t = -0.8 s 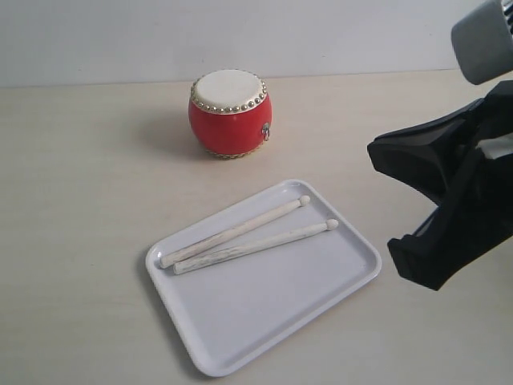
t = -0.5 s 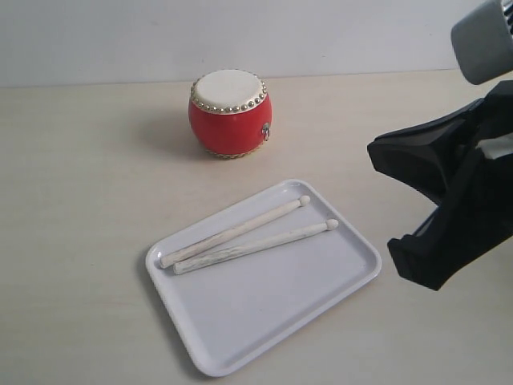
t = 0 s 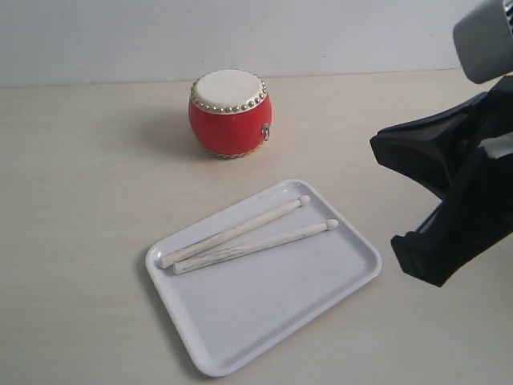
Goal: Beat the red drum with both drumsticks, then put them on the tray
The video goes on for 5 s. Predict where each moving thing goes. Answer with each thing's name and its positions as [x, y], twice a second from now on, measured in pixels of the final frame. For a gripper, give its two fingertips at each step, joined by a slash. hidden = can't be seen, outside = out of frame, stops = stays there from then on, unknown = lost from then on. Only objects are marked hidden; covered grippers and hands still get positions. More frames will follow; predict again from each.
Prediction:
robot's right gripper: [381, 147]/[381, 147] [503, 55]/[504, 55] outside outside outside outside outside outside stops

